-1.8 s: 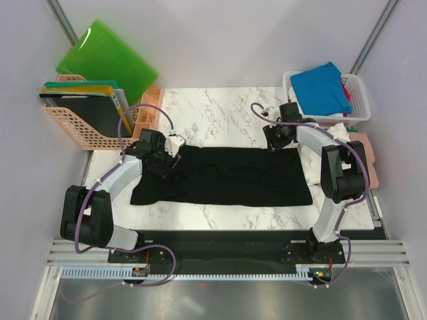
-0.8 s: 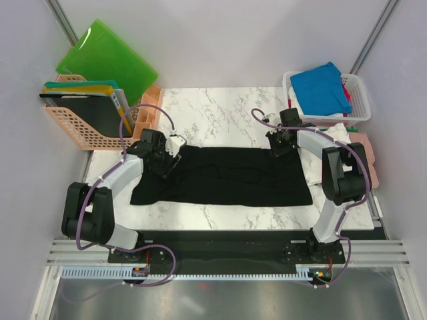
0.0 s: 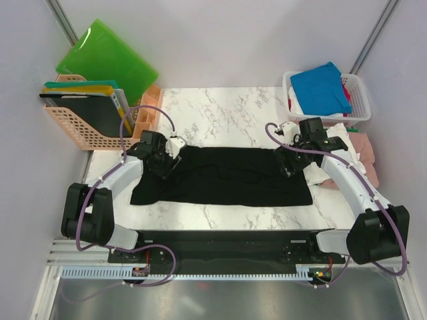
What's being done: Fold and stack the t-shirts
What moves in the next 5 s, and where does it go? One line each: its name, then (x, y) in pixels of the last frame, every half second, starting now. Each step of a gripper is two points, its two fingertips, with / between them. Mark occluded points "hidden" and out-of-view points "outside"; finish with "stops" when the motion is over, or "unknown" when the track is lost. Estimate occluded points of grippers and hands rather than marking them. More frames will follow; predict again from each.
robot's left gripper: (165, 167)/(173, 174) (165, 169)/(172, 176) (164, 168)/(172, 175) (164, 170)/(172, 178) (164, 170)/(172, 178) (166, 158)/(175, 167) (167, 146)/(177, 156) (160, 146)/(169, 156) (150, 148)/(161, 158) (154, 150)/(164, 160) (156, 151)/(167, 160)
robot's right gripper: (281, 171)/(296, 162) (288, 171)/(294, 167) (271, 165)/(288, 157) (282, 170)/(300, 159) (282, 166)/(301, 156) (280, 166)/(299, 157) (281, 167)/(301, 158) (282, 168)/(301, 159) (281, 168)/(301, 159) stops

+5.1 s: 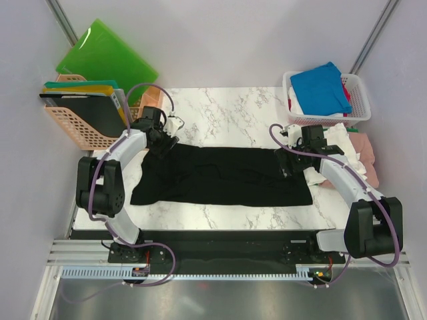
black t-shirt: (222, 176) (222, 176) (222, 176) (222, 176) (222, 176) (221, 178) (221, 179) (220, 177) (218, 173) (218, 172) (217, 168)
robot's left gripper: (156, 147)/(166, 156) (160, 151)/(169, 159) (162, 158)/(170, 165) (164, 159)/(169, 163) (166, 161)/(166, 161) (158, 179)/(160, 181) (154, 176)/(161, 184) (156, 163)/(164, 170) (159, 151)/(167, 157) (158, 152)/(166, 158) (150, 153)/(159, 159)
robot's right gripper: (280, 171)/(299, 162) (280, 172)/(299, 163) (280, 172)/(299, 163) (280, 172)/(299, 164) (280, 173)/(299, 164) (280, 173)/(299, 164) (280, 173)/(299, 164) (281, 173)/(299, 164) (280, 174)/(299, 165) (274, 172)/(291, 164) (281, 159)/(300, 152)

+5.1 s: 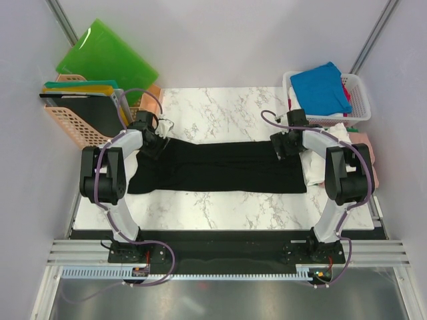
robot's left gripper: (150, 153)/(159, 159) (149, 141)/(159, 148) (152, 142)/(157, 146) (156, 158)/(164, 165) (159, 164)/(159, 164) (152, 164)/(154, 166) (143, 172)/(155, 179) (149, 172)/(157, 178) (152, 173)/(152, 173) (143, 175)/(154, 181) (144, 164)/(156, 170)
robot's right gripper: (281, 158)/(300, 151) (275, 150)/(294, 142) (278, 149)/(297, 139) (278, 163)/(297, 154) (279, 162)/(298, 153) (279, 162)/(298, 152) (278, 162)/(297, 152) (279, 165)/(298, 155) stops

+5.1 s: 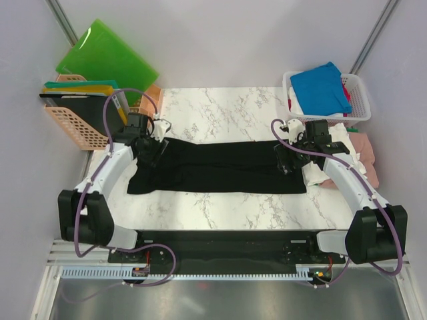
black t-shirt: (217, 167) (217, 167) (217, 167) (217, 167) (217, 167) (217, 167) (217, 166) (217, 166) (210, 165) (203, 163) (202, 164)
robot's left gripper: (146, 156)/(158, 163) (151, 160)/(162, 166) (136, 171)/(149, 178) (134, 169)/(147, 175) (141, 170)/(152, 176) (148, 167)/(159, 172) (148, 169)/(158, 174) (147, 170)/(158, 175) (145, 180)/(156, 186) (146, 186)/(156, 193) (145, 190)/(155, 198)
robot's right gripper: (278, 167)/(296, 157) (278, 170)/(296, 160) (278, 171)/(296, 162) (279, 172)/(296, 162) (278, 173)/(296, 163) (272, 164)/(290, 157) (273, 169)/(291, 162) (274, 171)/(292, 165) (269, 156)/(286, 149) (256, 139)/(272, 131) (252, 136)/(268, 129)

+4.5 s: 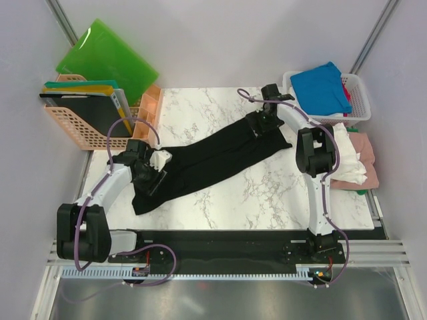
black t-shirt: (202, 163) (202, 164) (203, 164) (203, 164) (203, 164) (203, 164) (203, 164) (206, 164) (213, 166) (217, 166) (219, 165)
robot's left gripper: (146, 186)/(156, 194) (145, 190)/(155, 198) (146, 190)/(156, 197) (137, 150)/(151, 159) (120, 155)/(140, 163) (142, 171)/(158, 181) (150, 175)/(164, 186) (153, 182)/(166, 194) (169, 184)/(179, 200) (176, 187)/(185, 204) (179, 188)/(188, 205)
robot's right gripper: (255, 138)/(271, 131) (252, 137)/(269, 129) (258, 132)/(276, 123) (264, 160)/(281, 149) (249, 174)/(263, 160) (239, 155)/(253, 140) (271, 146)/(290, 133) (270, 151)/(288, 138) (267, 154)/(284, 141) (255, 150)/(272, 141) (250, 139)/(267, 132)

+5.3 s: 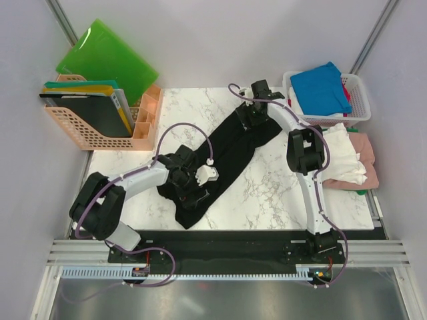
black t-shirt: (217, 162) (221, 170) (221, 173) (221, 173) (221, 173) (221, 173) (221, 173) (221, 173) (220, 170) (220, 164) (220, 159)
robot's left gripper: (189, 191)/(196, 209) (207, 203)/(209, 222) (216, 205)/(216, 224) (213, 207)/(213, 227) (208, 202)/(208, 224) (186, 146)/(196, 168) (126, 132)/(150, 145) (121, 144)/(145, 156) (119, 147)/(143, 158) (120, 153)/(143, 164) (125, 156)/(147, 168)
robot's right gripper: (243, 130)/(260, 122) (227, 133)/(242, 123) (219, 137)/(233, 125) (223, 132)/(238, 120) (230, 102)/(249, 87) (242, 128)/(260, 114) (238, 132)/(255, 123) (225, 132)/(241, 124) (226, 130)/(243, 122) (227, 116)/(244, 108) (231, 115)/(249, 108)

